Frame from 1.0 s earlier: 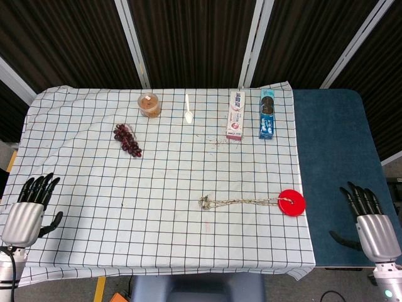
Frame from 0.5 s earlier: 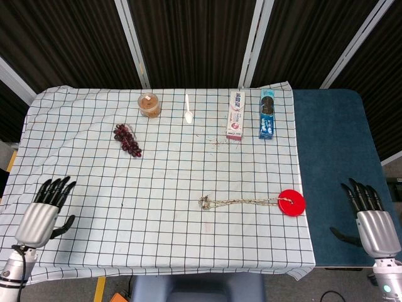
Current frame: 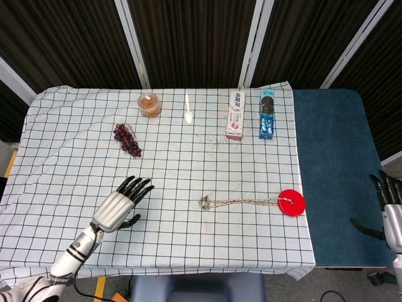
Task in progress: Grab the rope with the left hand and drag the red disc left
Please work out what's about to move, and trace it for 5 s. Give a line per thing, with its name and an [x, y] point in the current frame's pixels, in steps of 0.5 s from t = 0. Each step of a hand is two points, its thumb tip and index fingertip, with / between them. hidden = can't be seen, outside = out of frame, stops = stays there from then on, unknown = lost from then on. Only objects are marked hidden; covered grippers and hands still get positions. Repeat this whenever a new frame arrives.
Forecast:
red disc: [291, 203] [291, 203] [291, 203] [291, 203] [291, 203] [290, 203] [278, 204] [206, 201] [121, 194] [94, 191] [92, 191]
beige knotted rope: [242, 202] [242, 202] [242, 202] [242, 202] [242, 202] [241, 203] [230, 201] [157, 190] [66, 174] [60, 174] [76, 174]
left robot hand: [139, 215]/[154, 186] [176, 214]/[194, 190] [193, 211]/[213, 190] [199, 209]/[211, 197] [199, 206]/[206, 197] [199, 205]/[204, 199] [185, 200]/[189, 193] [110, 180]/[113, 172] outside [33, 162]/[34, 155] [63, 179]/[67, 162]
right robot hand: [351, 218]/[370, 175] [366, 216]/[391, 172] [372, 215]/[400, 172] [376, 216]/[401, 173] [376, 216]/[401, 173] [374, 215]/[401, 172] [369, 214]/[395, 170] [361, 214]/[384, 171] [354, 214]/[375, 170] [355, 215]/[377, 172] [358, 216]/[380, 173]

